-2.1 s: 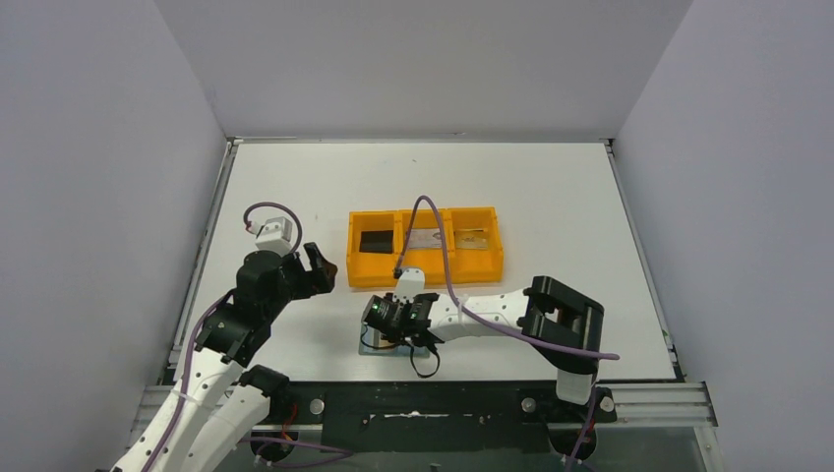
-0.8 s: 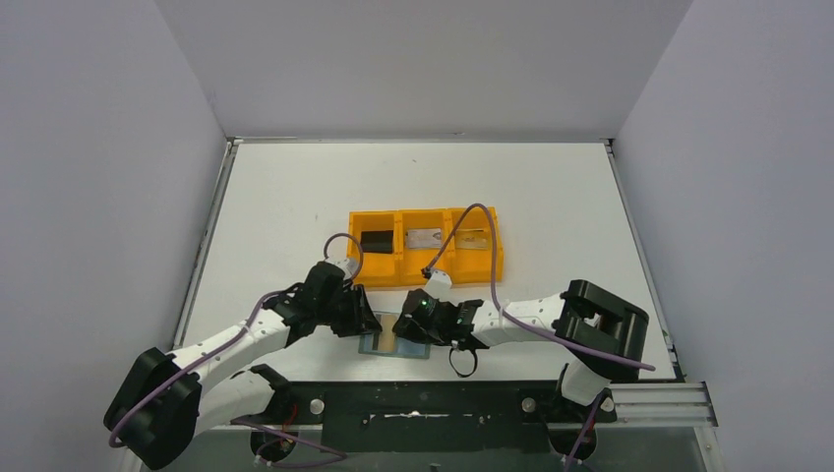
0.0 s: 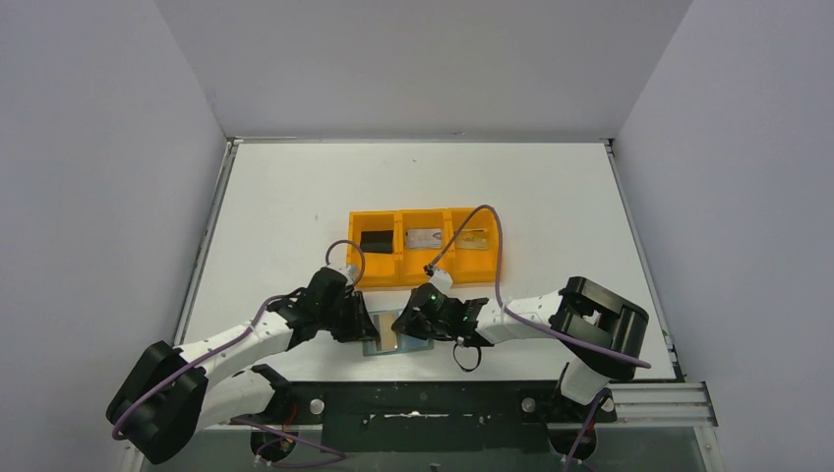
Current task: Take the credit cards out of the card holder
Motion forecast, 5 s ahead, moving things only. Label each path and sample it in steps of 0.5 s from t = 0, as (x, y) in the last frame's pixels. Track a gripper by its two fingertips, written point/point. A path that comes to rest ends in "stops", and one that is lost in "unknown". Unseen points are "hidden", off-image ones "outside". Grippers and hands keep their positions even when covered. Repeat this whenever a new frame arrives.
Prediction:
gold credit card with black stripe: (390, 331) (395, 335) (396, 336) (398, 335) (399, 334) (400, 334) (401, 334) (403, 334) (412, 334) stops
robot's left gripper: (374, 337)/(378, 336) (369, 334)/(375, 332) (379, 315)/(386, 313) (382, 333)/(387, 332) (382, 331)/(386, 330) (395, 324)/(401, 323) (387, 335)/(392, 334) (388, 335)/(391, 335) (387, 335)/(391, 335) (402, 316)/(410, 315) (395, 338)/(400, 338)
robot's right gripper: (393, 328)/(393, 328) (401, 332)/(401, 332) (403, 333)/(403, 333) (403, 332)/(403, 332) (407, 330)/(407, 330) (408, 331)/(408, 331) (411, 331)/(412, 331) (406, 329)/(407, 330) (418, 331)/(418, 331) stops

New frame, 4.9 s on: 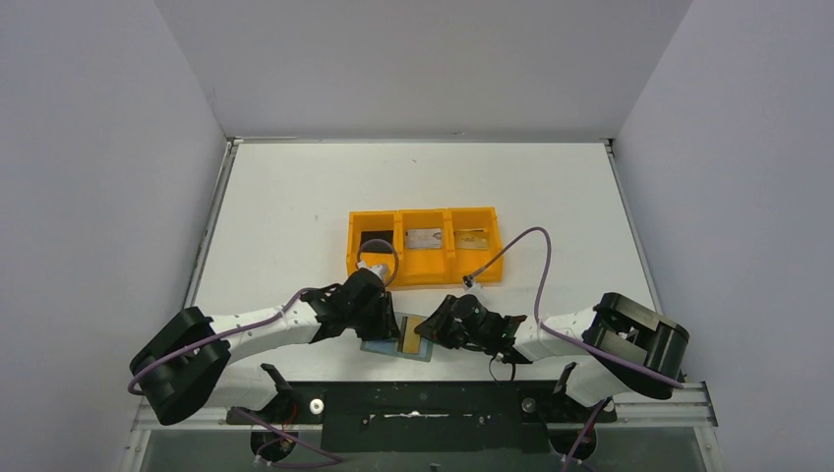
gold credit card with black stripe: (412, 334) (411, 334) (410, 334) (410, 333) (417, 331) (438, 310) (459, 288) (473, 274) hidden hidden hidden
robot's left gripper: (395, 338)/(400, 337) (396, 339)/(399, 338) (396, 338)/(398, 338) (395, 338)/(398, 338) (392, 337)/(395, 337) (385, 329)/(391, 328) (347, 284)/(372, 281) (320, 273)/(353, 271) (310, 278)/(346, 276) stops
robot's right gripper: (416, 330)/(418, 332) (410, 330)/(413, 333) (412, 335)/(414, 336) (412, 333)/(413, 334) (419, 330)/(419, 330) (428, 321)/(428, 321) (450, 295)/(450, 295) (481, 273)/(481, 273) (492, 257)/(492, 257) (488, 241)/(488, 241) (479, 244)/(479, 244)

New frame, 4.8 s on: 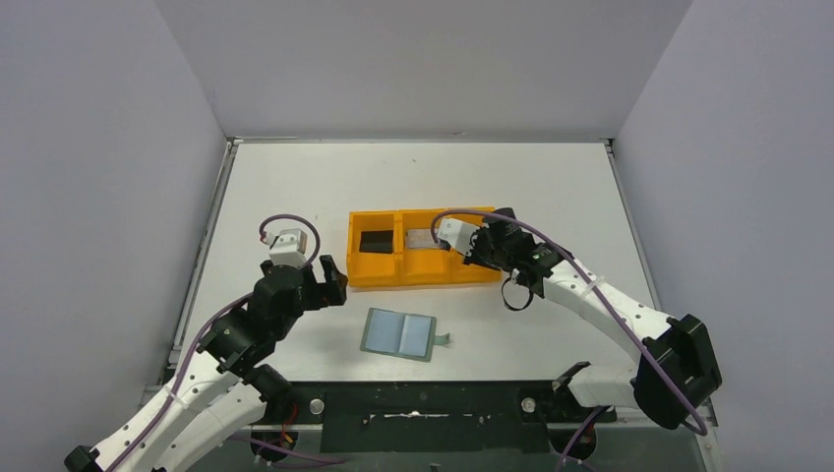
robot's right gripper: (480, 246)/(480, 246) (476, 244)/(476, 244) (473, 236)/(473, 236) (470, 241)/(471, 238) (470, 240)/(475, 226) (463, 237)/(474, 237) (473, 252)/(477, 252) (473, 248)/(477, 249) (471, 240)/(477, 241) (469, 221)/(486, 224) (395, 299)/(422, 299)

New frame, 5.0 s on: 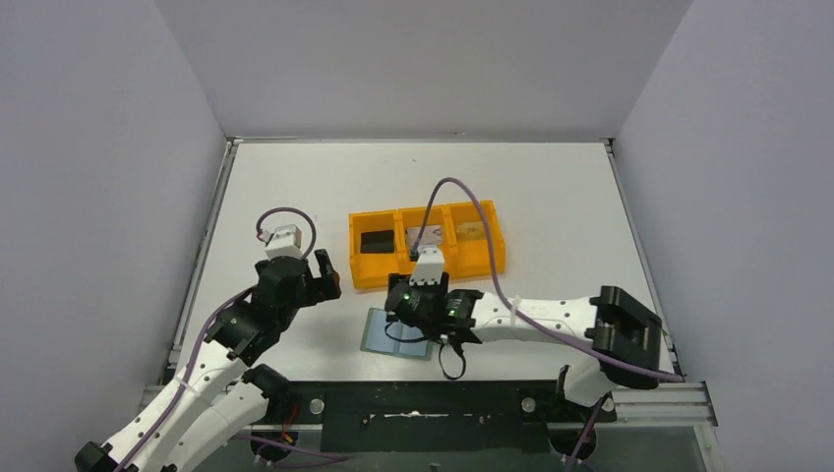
robot's left gripper: (301, 281)/(336, 275) (279, 284)/(314, 270) (279, 284)/(314, 270) (280, 284)/(315, 271) (282, 285)/(317, 272) (282, 285)/(317, 272) (282, 284)/(317, 272) (282, 284)/(317, 272) (282, 285)/(317, 272) (305, 284)/(341, 277) (373, 311)/(388, 308)
robot's right gripper: (393, 302)/(419, 302) (369, 319)/(396, 319) (372, 327)/(395, 327) (380, 327)/(391, 327) (375, 328)/(394, 325) (364, 336)/(393, 330) (369, 334)/(387, 331) (373, 331)/(389, 330) (379, 331)/(385, 330) (388, 323)/(391, 324) (391, 323)/(394, 325)

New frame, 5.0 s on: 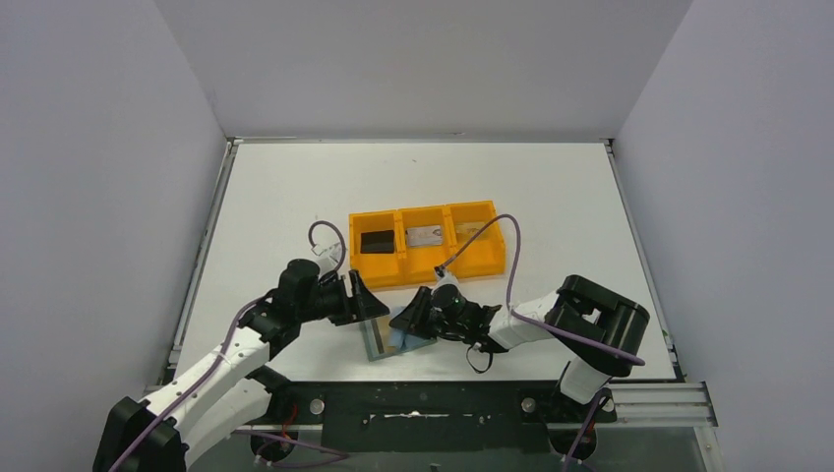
robot's left gripper: (374, 313)/(388, 310) (390, 340)/(401, 337) (400, 342)/(410, 339) (420, 337)/(430, 335) (419, 310)/(429, 310) (356, 313)/(370, 307) (340, 315)/(356, 306) (364, 321)/(377, 316) (380, 329)/(389, 327) (378, 342)/(384, 340) (379, 341)/(382, 340)
robot's right gripper: (391, 323)/(394, 325) (395, 323)/(398, 326) (399, 317)/(410, 324) (421, 309)/(442, 319) (438, 307)/(461, 323) (398, 302)/(407, 305) (379, 324)/(390, 324) (391, 328)/(400, 330) (394, 327)/(401, 330) stops

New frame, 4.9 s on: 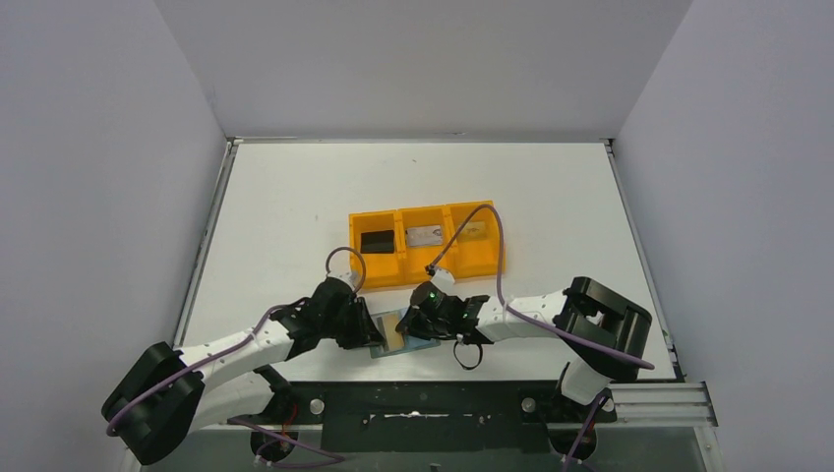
gold credit card with black stripe: (392, 331) (396, 333) (398, 334) (399, 331) (400, 331) (406, 331) (407, 331) (411, 331) (416, 331) (419, 331) (424, 330)
robot's left gripper: (380, 341)/(383, 340) (376, 339)/(378, 339) (372, 335)/(380, 333) (379, 332)/(389, 329) (385, 332)/(385, 332) (381, 335)/(381, 335) (395, 318)/(403, 316) (396, 334)/(399, 333) stops
robot's right gripper: (398, 330)/(398, 330) (404, 331)/(404, 331) (408, 331)/(408, 331) (407, 331)/(407, 331) (408, 329)/(408, 329) (416, 330)/(416, 330) (414, 330)/(414, 330) (416, 330)/(416, 330) (423, 329)/(424, 330) stops

